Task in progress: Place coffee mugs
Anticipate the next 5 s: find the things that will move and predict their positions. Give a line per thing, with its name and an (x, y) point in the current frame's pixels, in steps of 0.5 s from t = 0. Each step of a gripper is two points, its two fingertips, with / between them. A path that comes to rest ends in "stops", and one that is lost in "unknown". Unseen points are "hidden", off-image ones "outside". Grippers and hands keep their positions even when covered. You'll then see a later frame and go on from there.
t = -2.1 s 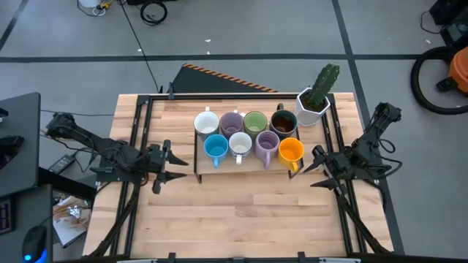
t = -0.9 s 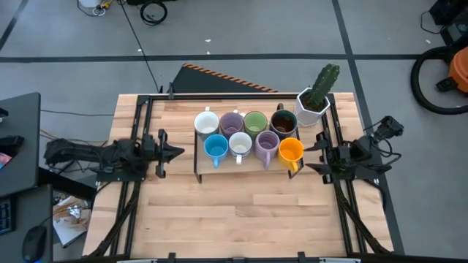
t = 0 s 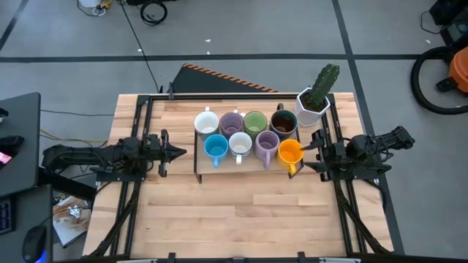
robot's right gripper: (302, 162)/(299, 149) (304, 177)/(298, 165) (300, 166)/(296, 154) (300, 160)/(298, 149) (303, 154)/(301, 142) (290, 145)/(291, 133) (266, 135)/(269, 123) (258, 132)/(259, 120) (256, 134)/(256, 119) (259, 135)/(257, 123) (259, 141)/(257, 129)

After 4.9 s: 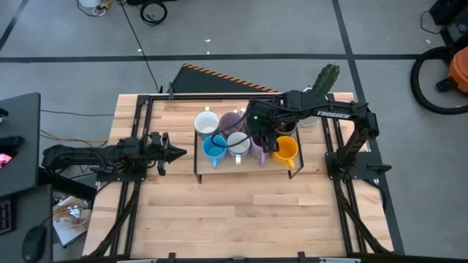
robot's right gripper: (259, 140)/(257, 128) (259, 144)/(257, 131) (259, 141)/(257, 129) (259, 144)/(257, 132) (259, 143)/(257, 133) (259, 142)/(257, 133) (259, 142)/(257, 135) (258, 141)/(257, 132) (264, 137)/(263, 126) (278, 144)/(277, 132) (290, 145)/(289, 134)

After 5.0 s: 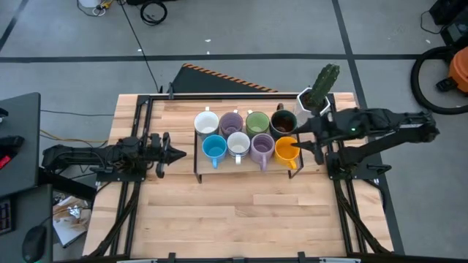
robot's right gripper: (290, 145)/(289, 134) (309, 139)/(308, 128) (304, 141)/(304, 131) (305, 155)/(302, 145) (305, 166)/(302, 155) (311, 161)/(307, 150) (308, 167)/(304, 156) (307, 174)/(301, 164) (307, 182)/(300, 172) stops

